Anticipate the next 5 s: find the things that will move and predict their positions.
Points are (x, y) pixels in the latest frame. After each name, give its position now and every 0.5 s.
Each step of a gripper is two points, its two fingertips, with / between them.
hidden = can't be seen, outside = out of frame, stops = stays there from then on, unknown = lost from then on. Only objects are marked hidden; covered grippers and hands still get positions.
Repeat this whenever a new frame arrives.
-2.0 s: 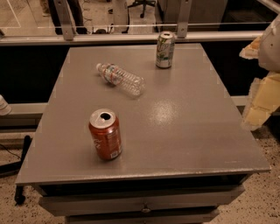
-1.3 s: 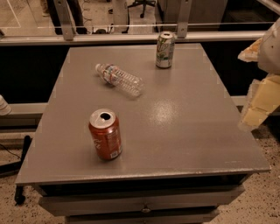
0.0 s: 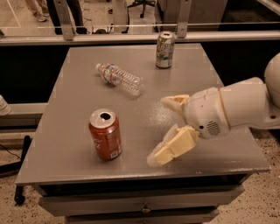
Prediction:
red Coca-Cola can: (105, 134) (105, 134) (105, 134) (105, 134) (105, 134) (105, 134) (105, 134) (102, 138) (106, 136) (129, 109) (136, 101)
white robot gripper with yellow fingers: (161, 101)/(150, 162) (156, 100)/(143, 163) (150, 102)/(137, 166) (134, 106)/(119, 171) (119, 110)/(103, 179) (111, 117)/(97, 178) (103, 123)/(91, 178) (100, 132)/(92, 162) (104, 130)/(97, 157) (127, 105)/(120, 132) (135, 96)/(128, 124)

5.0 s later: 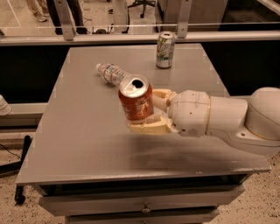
red Coca-Cola can: (136, 101) (133, 101) (135, 90) (135, 92) (134, 94) (141, 88) (143, 87) (143, 88) (150, 94) (160, 96) (160, 94)
white robot gripper with yellow fingers: (135, 96)/(128, 124) (131, 88)/(127, 121) (130, 70)/(135, 106) (128, 72)/(136, 107) (126, 73)/(135, 107) (132, 67)/(142, 95) (133, 66)/(144, 91) (132, 67)/(144, 91) (137, 75)/(149, 91) (147, 82)/(158, 88) (145, 81)/(157, 85)

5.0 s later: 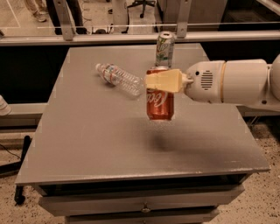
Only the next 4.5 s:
red Coca-Cola can: (160, 94) (159, 93) (154, 87) (157, 89) (160, 93) (162, 97) (162, 101) (163, 102) stops
white robot gripper with yellow fingers: (145, 81)/(157, 85) (144, 85)/(159, 81) (140, 84)/(159, 72) (143, 88)/(162, 73) (146, 92)/(165, 76) (149, 95)/(168, 80) (149, 100)/(169, 83) (146, 110)/(176, 81) (148, 118)/(193, 79) (167, 116)/(216, 76)

